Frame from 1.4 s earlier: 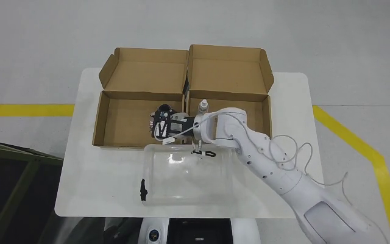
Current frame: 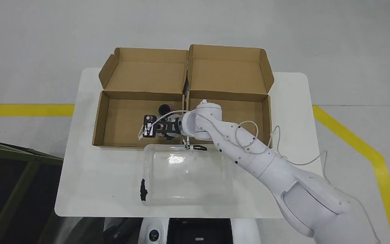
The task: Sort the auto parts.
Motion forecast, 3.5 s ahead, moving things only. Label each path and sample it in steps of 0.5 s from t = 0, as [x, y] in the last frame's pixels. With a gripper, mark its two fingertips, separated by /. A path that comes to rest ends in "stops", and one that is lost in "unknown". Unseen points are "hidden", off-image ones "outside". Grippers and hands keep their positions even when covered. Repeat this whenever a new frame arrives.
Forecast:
robot's right gripper: [157, 133]/[158, 123] [159, 134]/[160, 122] [151, 136]/[152, 119] [139, 134]/[141, 114] [162, 133]/[168, 110] [197, 125]/[209, 102] [229, 127]/[251, 101] [255, 128]/[290, 103]

